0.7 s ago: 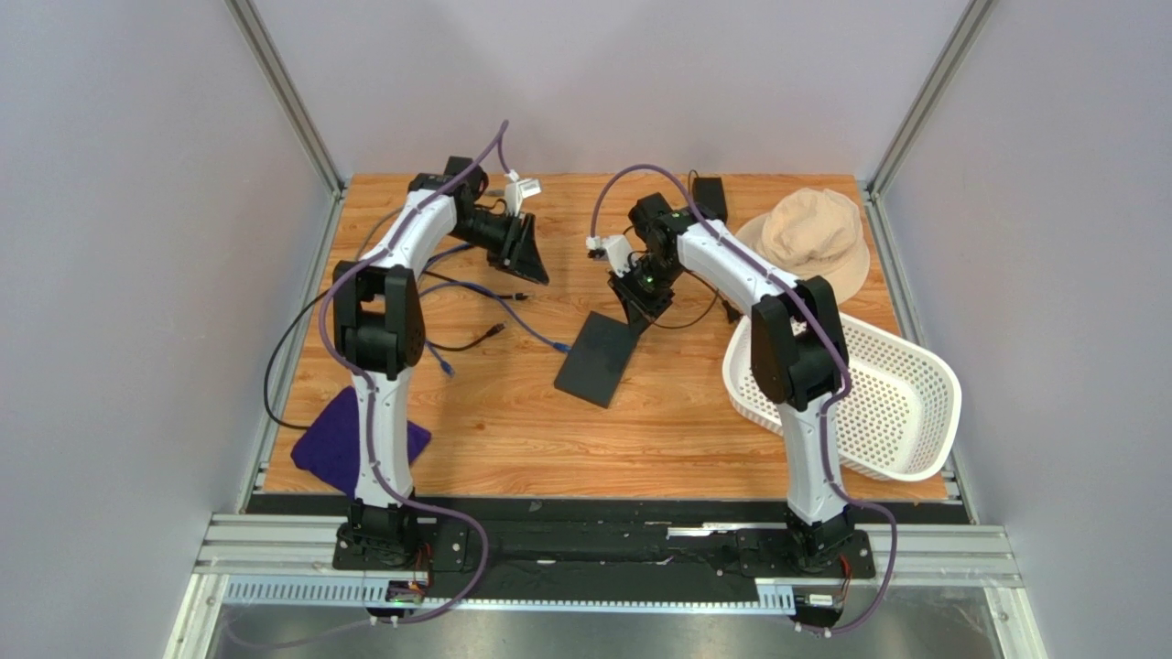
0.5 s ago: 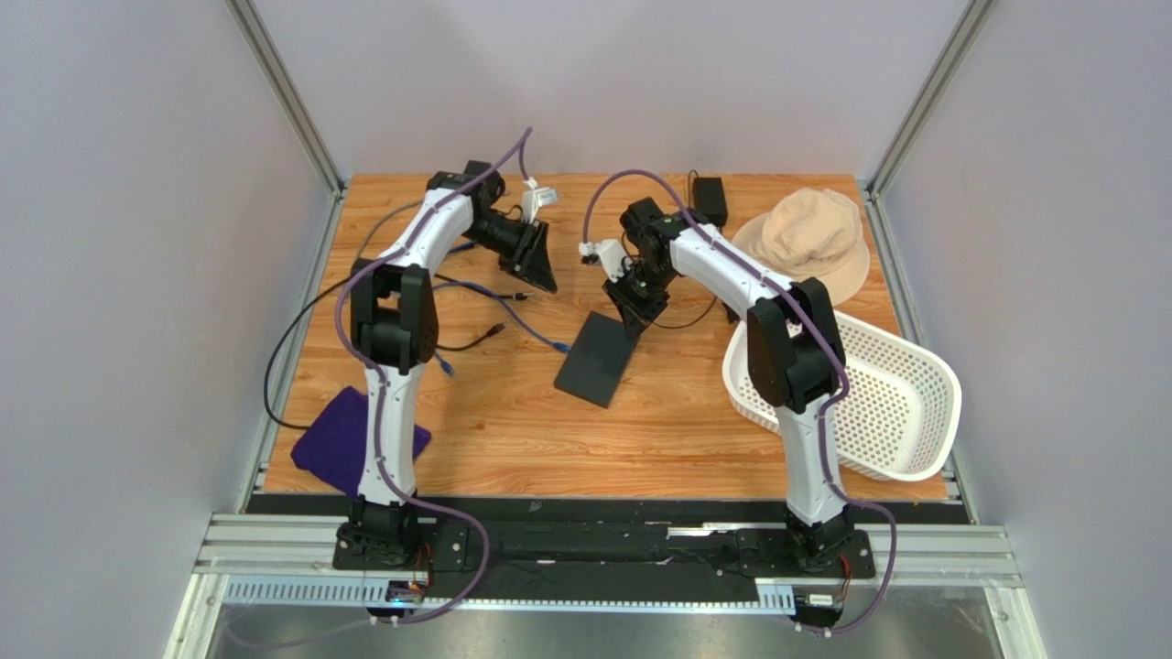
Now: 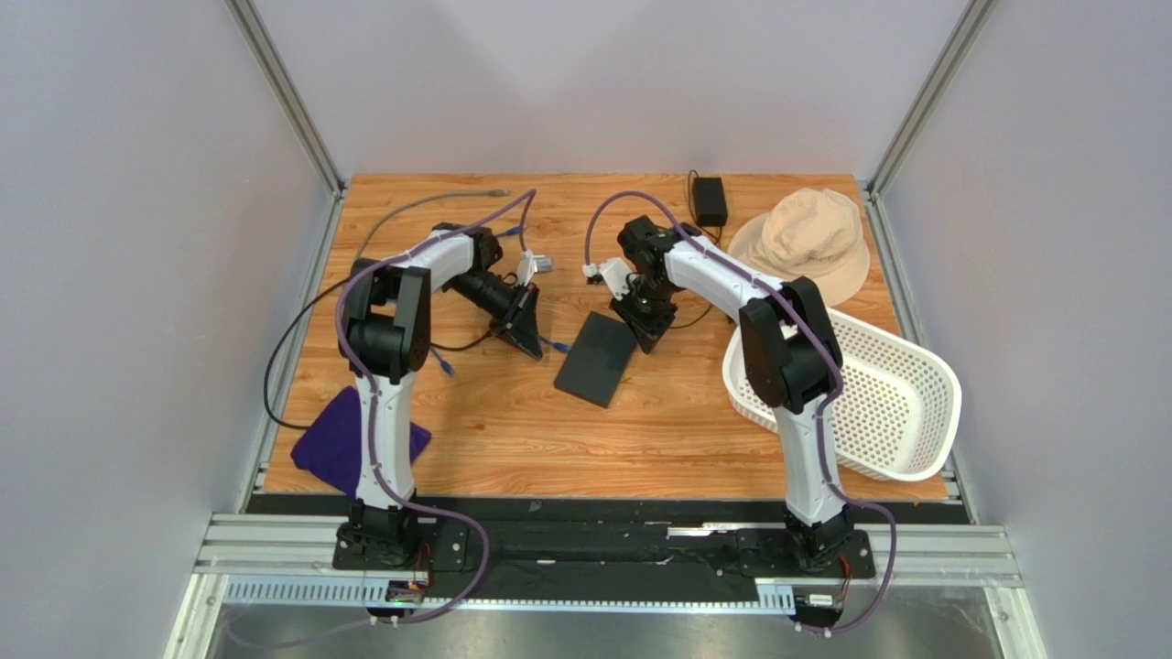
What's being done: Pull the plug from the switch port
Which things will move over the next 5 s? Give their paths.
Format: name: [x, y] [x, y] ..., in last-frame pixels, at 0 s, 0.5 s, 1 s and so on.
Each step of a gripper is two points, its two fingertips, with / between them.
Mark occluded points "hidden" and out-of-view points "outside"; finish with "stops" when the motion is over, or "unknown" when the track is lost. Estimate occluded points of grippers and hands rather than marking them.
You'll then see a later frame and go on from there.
robot's left gripper: [542, 357]/[542, 357] [558, 364]/[559, 364] [542, 289]/[549, 289] [551, 329]/[560, 327] [566, 344]/[574, 342] [551, 345]/[560, 342] [555, 353]/[562, 350] [558, 361]/[562, 359] stops
robot's right gripper: [645, 351]/[645, 351] [628, 330]/[628, 330] [615, 326]/[615, 326] [619, 344]/[619, 344] [624, 348]/[624, 348] [628, 347]/[628, 347] [624, 336]/[624, 336] [616, 324]/[616, 324] [606, 344]/[606, 344] stops

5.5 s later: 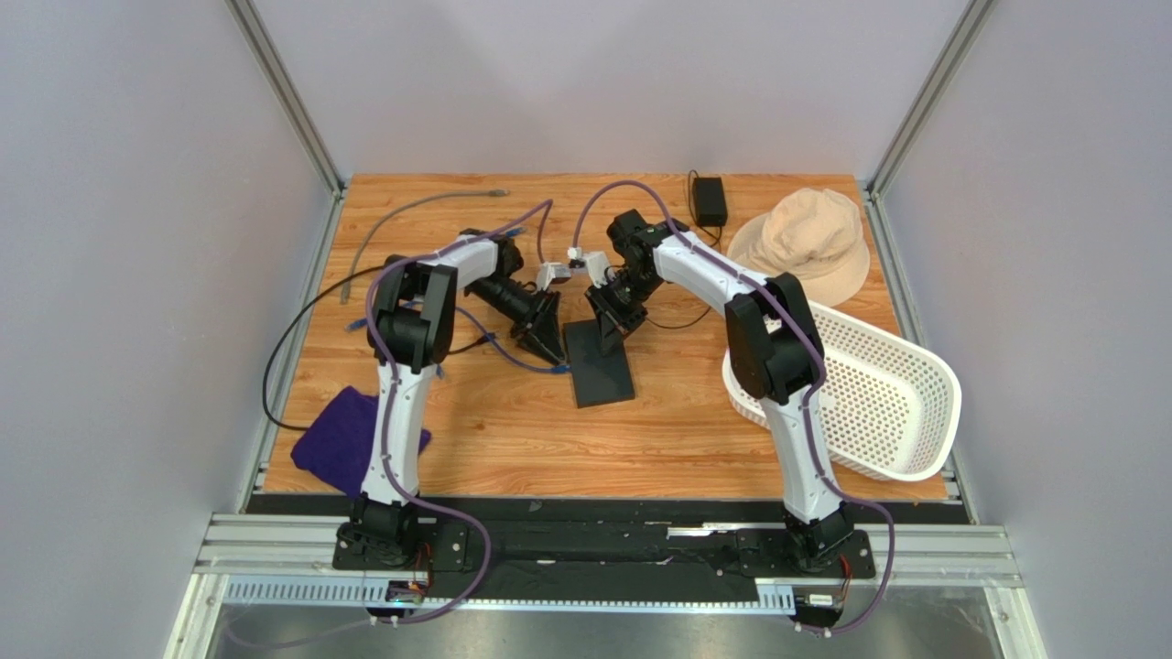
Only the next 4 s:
blue ethernet cable with plug: [456, 322] [459, 325] [460, 327] [460, 328] [460, 328] [458, 323] [446, 314] [432, 277] [430, 258]
robot's left gripper: [560, 363]/[565, 360] [569, 371]/[574, 368] [570, 376]/[574, 374] [572, 376]/[573, 375] [571, 376]/[572, 375] [567, 370]/[568, 369] [550, 365]/[550, 365] [532, 273]/[532, 273] [490, 217]/[516, 227]
robot's right gripper: [604, 354]/[604, 354] [604, 355]/[604, 355] [605, 357]/[605, 357] [605, 358]/[605, 358] [604, 358]/[604, 358] [604, 356]/[604, 356] [604, 355]/[604, 355] [609, 343]/[609, 343] [608, 308]/[629, 293]

